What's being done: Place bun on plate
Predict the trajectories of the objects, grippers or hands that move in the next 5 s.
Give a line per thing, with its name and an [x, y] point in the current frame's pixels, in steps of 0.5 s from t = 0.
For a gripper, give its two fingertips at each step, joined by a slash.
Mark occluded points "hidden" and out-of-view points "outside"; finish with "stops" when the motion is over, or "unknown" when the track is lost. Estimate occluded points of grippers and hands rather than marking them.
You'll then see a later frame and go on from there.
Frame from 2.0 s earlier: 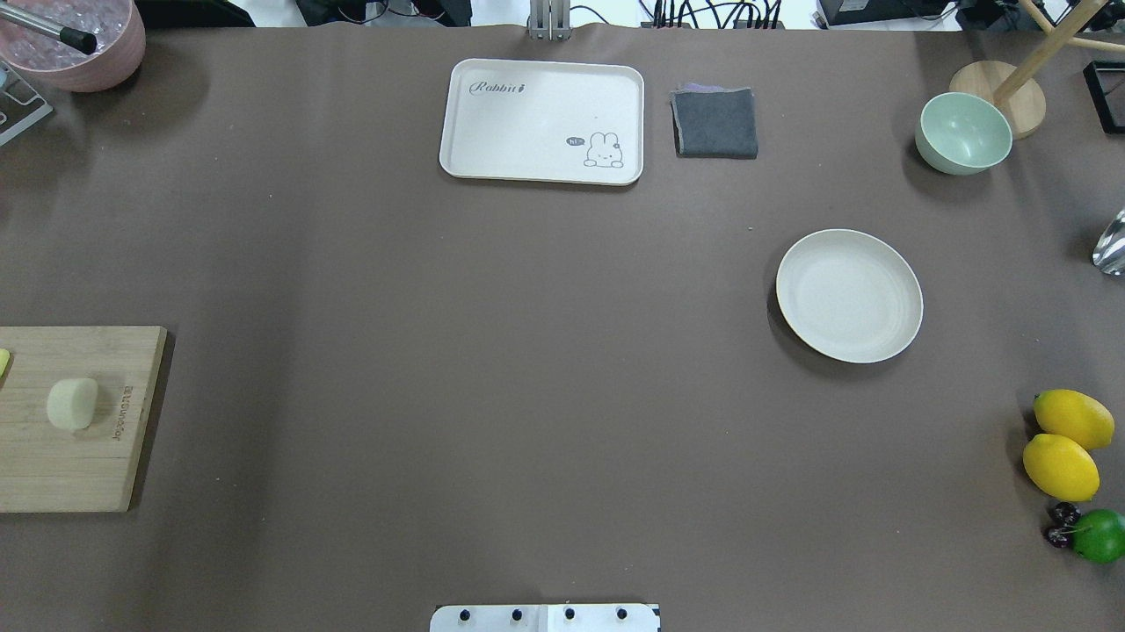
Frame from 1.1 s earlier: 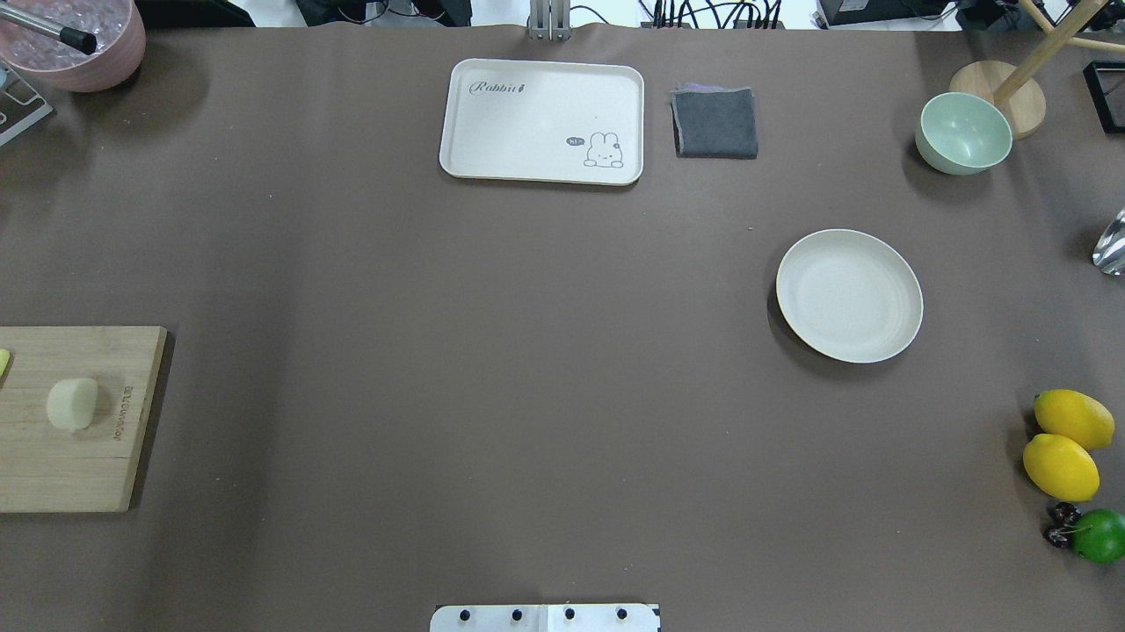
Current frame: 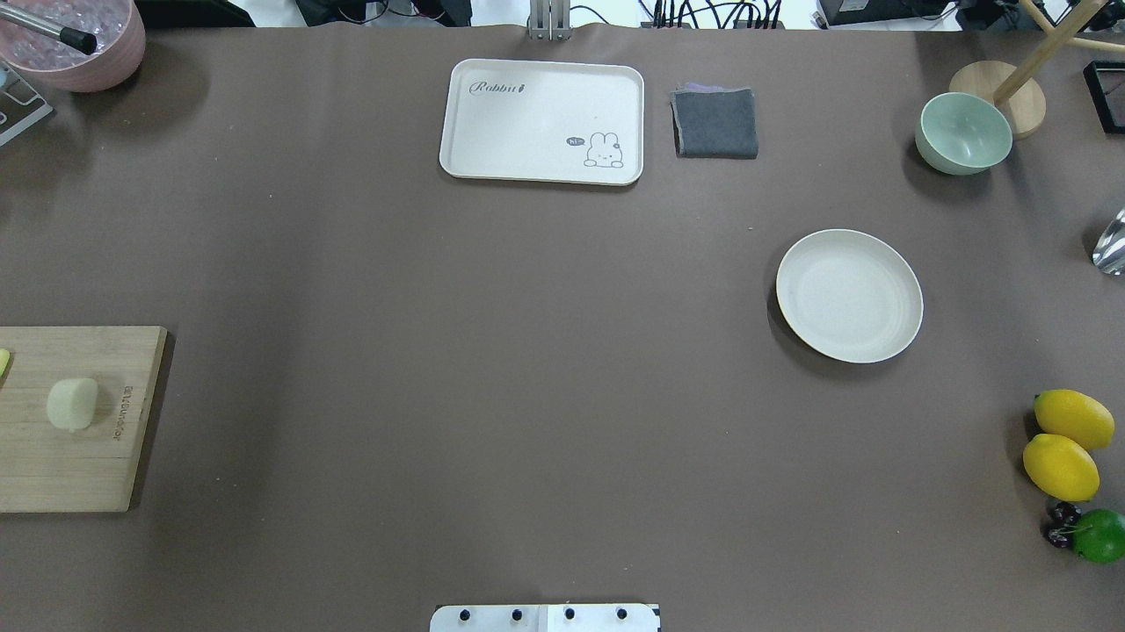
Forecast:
round white plate: [849, 295] [849, 295] [849, 295] [849, 295] [848, 295] [846, 295] [795, 291] [705, 284] [614, 277] [524, 313] [514, 350]
robot's left gripper: outside outside outside outside outside stops
robot's right gripper: outside [1116, 237]/outside [1027, 284]/[1090, 283] [951, 309]/[1000, 313] [898, 285]/[940, 292] [882, 300]/[911, 304] [884, 303]/[889, 303] [837, 290]/[839, 291] [691, 295]/[693, 297] [587, 338]/[590, 339] [569, 370]/[578, 375]

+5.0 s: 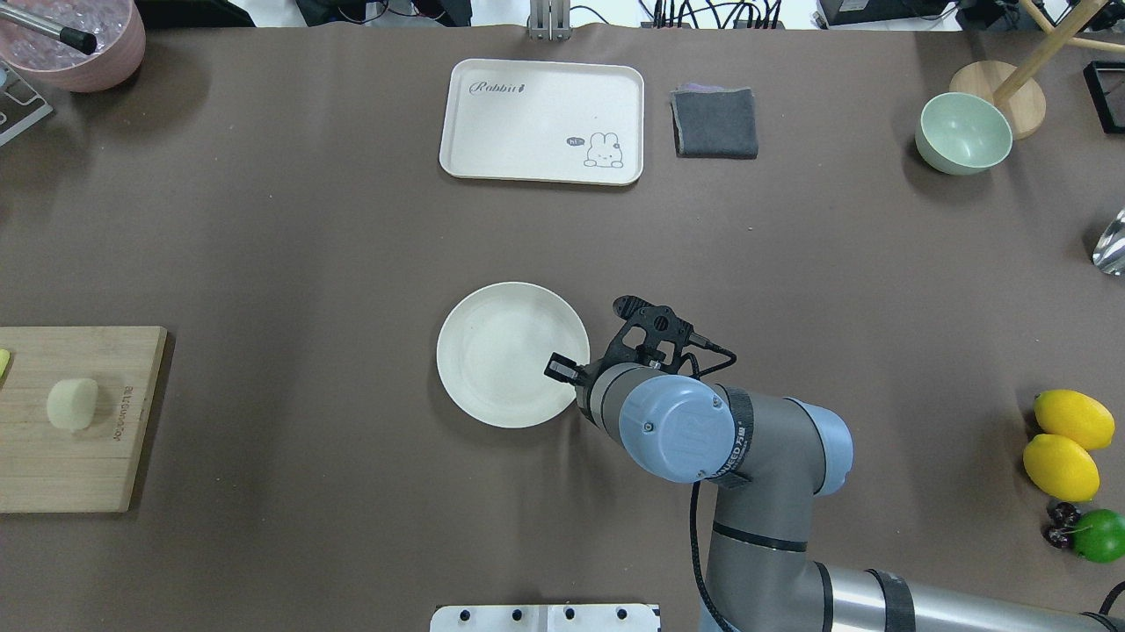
pale steamed bun: [72, 402] [72, 402] [72, 402] [72, 402] [72, 402] [72, 402] [81, 399] [132, 382] [263, 339] [415, 347] [504, 364]
robot's left gripper: outside/[1, 261] outside/[10, 263] [33, 286]/[90, 293] [42, 343]/[103, 351] [40, 386]/[102, 396] [59, 394]/[113, 402] [79, 400]/[109, 406] [147, 384]/[152, 385] [277, 338]/[282, 337] [439, 345]/[445, 344] [508, 369]/[513, 368]
robot's right gripper: [569, 370]/[578, 375] [561, 334]/[614, 356] [648, 247]/[719, 270] [815, 191]/[894, 204] [1003, 191]/[1083, 193] [1092, 208]/outside [1106, 217]/outside [1122, 224]/outside outside outside outside

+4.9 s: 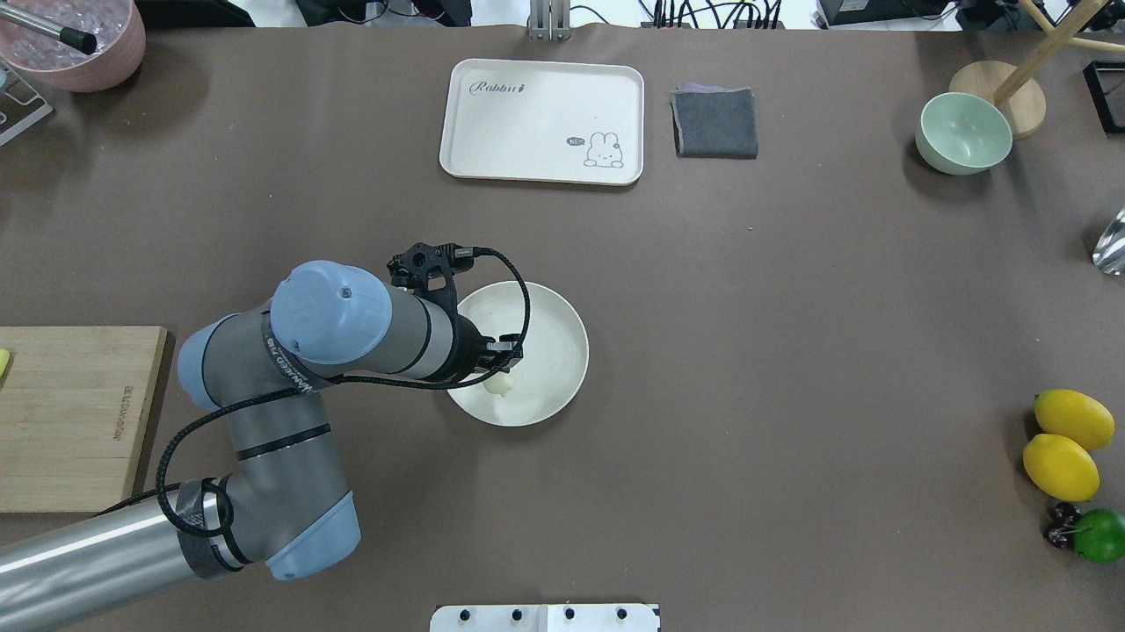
robot's left gripper: [504, 366]/[510, 365] [504, 367]/[526, 364] [493, 365]/[541, 358] [494, 361]/[550, 352] [423, 320]/[493, 312] [193, 251]/[273, 258] outside outside outside outside outside

